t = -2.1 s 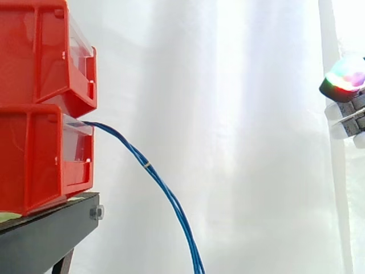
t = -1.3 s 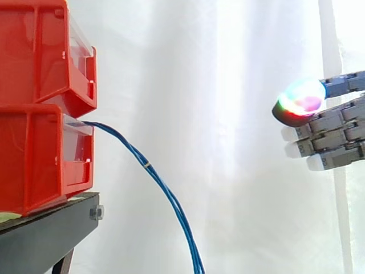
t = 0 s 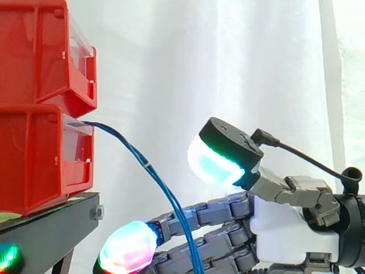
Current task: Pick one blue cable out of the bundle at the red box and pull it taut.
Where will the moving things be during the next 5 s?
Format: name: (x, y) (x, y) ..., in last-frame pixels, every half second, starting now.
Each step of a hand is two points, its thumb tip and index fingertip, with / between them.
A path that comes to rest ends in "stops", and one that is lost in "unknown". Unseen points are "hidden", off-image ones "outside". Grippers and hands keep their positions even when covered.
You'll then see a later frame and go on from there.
blue cable: (160, 180) (160, 180) (162, 180) (169, 180) (177, 171) (184, 163) (192, 155) (181, 163) (176, 180) (188, 170) (198, 161)
blue cable: (162, 182) (162, 182) (164, 182) (172, 179) (181, 171) (190, 163) (197, 158) (184, 162) (178, 178) (190, 169) (201, 162)
blue cable: (159, 182) (159, 182) (160, 182) (170, 181) (179, 173) (188, 164) (196, 158) (182, 163) (175, 180) (189, 171) (201, 163)
yellow rubber band: (147, 165) (147, 165) (148, 164) (149, 159) (148, 145) (146, 130) (153, 123) hidden hidden hidden (209, 171)
five-fingered robot hand: (202, 166)/(116, 248) (192, 155)/(117, 224) (181, 146)/(120, 199) (169, 147)/(129, 175) (167, 130)/(127, 160) (165, 113)/(125, 146) (163, 117)/(136, 139) (167, 138)/(142, 151) (188, 185)/(163, 196) (200, 163)/(174, 184) (208, 148)/(184, 173)

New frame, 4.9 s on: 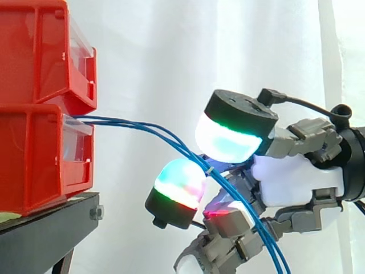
blue cable: (198, 162) (197, 160) (197, 163) (195, 162) (196, 161) (195, 162) (195, 159) (197, 154) (202, 158) stops
blue cable: (201, 162) (202, 163) (203, 161) (205, 165) (195, 159) (195, 159) (195, 156) (194, 152) (196, 155) (198, 160) (196, 156)
blue cable: (200, 163) (205, 164) (203, 162) (207, 166) (212, 169) (207, 168) (206, 165) (210, 162) (194, 155) (210, 166) (198, 159)
yellow rubber band: (209, 170) (210, 175) (218, 176) (222, 177) (224, 190) (227, 190) (233, 187) (240, 183) (238, 187) stops
five-fingered robot hand: (209, 145)/(184, 174) (202, 161)/(184, 173) (202, 134)/(185, 176) (198, 145)/(184, 175) (210, 168)/(186, 176) (206, 143)/(184, 177) (206, 139)/(185, 175) (210, 157)/(190, 170) (193, 117)/(189, 173) (198, 146)/(191, 174) (198, 133)/(187, 173)

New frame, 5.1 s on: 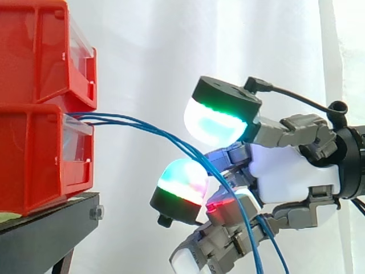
blue cable: (200, 158) (204, 164) (201, 164) (202, 154) (203, 152) (203, 151) (203, 150) (209, 142) (216, 132) (225, 122) (234, 115)
blue cable: (195, 155) (193, 159) (192, 161) (198, 150) (206, 152) (206, 152) (204, 150) (213, 145) (226, 139) (233, 133) (219, 126)
blue cable: (194, 156) (194, 160) (204, 168) (205, 154) (210, 154) (209, 154) (206, 152) (214, 144) (226, 134) (236, 125) (239, 123)
yellow rubber band: (240, 188) (245, 184) hidden (239, 182) (248, 184) (249, 187) (249, 190) (250, 176) (251, 159) (251, 145) (245, 150)
five-fingered robot hand: (198, 128)/(186, 173) (188, 143)/(184, 174) (190, 151)/(183, 174) (191, 122)/(181, 160) (185, 127)/(179, 156) (181, 123)/(179, 155) (179, 113)/(180, 153) (182, 103)/(182, 144) (186, 94)/(184, 132) (189, 87)/(186, 121) (191, 95)/(187, 115)

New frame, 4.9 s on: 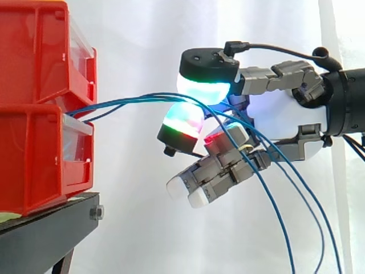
blue cable: (237, 113) (225, 124) (219, 129) (220, 129) (222, 128) (222, 130) (221, 130) (221, 129) (221, 129) (220, 131) (218, 146)
blue cable: (221, 124) (214, 134) (200, 141) (195, 143) (192, 143) (189, 145) (189, 147) (189, 146) (188, 145) (186, 146) (181, 151)
blue cable: (241, 122) (230, 128) (129, 171) (107, 181) (104, 183) (105, 183) (105, 183) (104, 183) (104, 183) (103, 183) (101, 183)
yellow rubber band: (246, 147) (242, 163) (231, 182) (226, 187) (223, 188) (219, 190) (219, 190) (219, 188) (218, 189) (215, 194) (214, 213)
five-fingered robot hand: (190, 94)/(186, 113) (194, 98)/(189, 124) (201, 107)/(188, 131) (200, 112)/(189, 132) (196, 116)/(192, 131) (191, 112)/(189, 132) (191, 112)/(189, 132) (192, 103)/(189, 132) (192, 113)/(190, 132) (195, 117)/(193, 135) (201, 134)/(200, 151)

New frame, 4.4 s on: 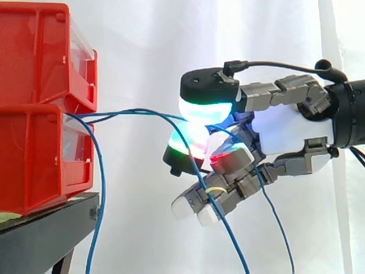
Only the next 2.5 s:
blue cable: (221, 128) (218, 143) (215, 157) (206, 172) (169, 189) (139, 188)
blue cable: (186, 144) (182, 150) (178, 155) (172, 162) (165, 175) (140, 179)
blue cable: (103, 183) (101, 183) (99, 183) (101, 183) (121, 180) (119, 181)
yellow rubber band: (216, 190) (214, 209) (213, 229) (212, 245) hidden hidden
five-fingered robot hand: (193, 114)/(192, 132) (200, 130)/(199, 148) (207, 146)/(206, 164) (212, 159)/(212, 178) outside outside

